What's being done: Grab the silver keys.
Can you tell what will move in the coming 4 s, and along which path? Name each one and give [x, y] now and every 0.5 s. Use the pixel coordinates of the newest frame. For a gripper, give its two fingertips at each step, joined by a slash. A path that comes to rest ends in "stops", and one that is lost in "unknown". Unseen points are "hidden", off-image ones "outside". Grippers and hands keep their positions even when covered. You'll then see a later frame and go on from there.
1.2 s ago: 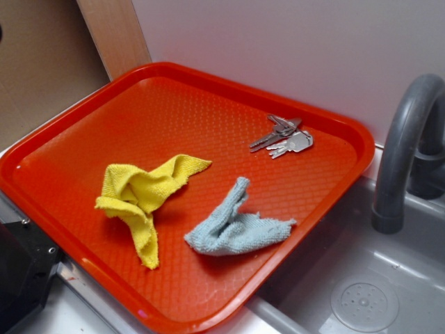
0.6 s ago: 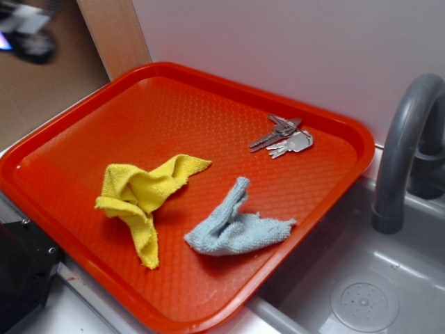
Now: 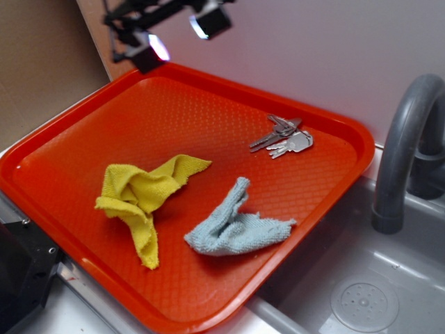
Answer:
silver keys: [284, 136] [284, 136] [284, 136] [284, 137] [283, 140] [269, 137] [210, 102] [146, 66] [108, 45]
robot's right gripper: [163, 64]/[213, 36] [200, 91]/[246, 60] [215, 120]/[261, 89] [255, 147]/[301, 119] [276, 140]/[299, 128] [270, 117]/[285, 112] [159, 48]/[169, 48] [91, 3]/[98, 4] outside

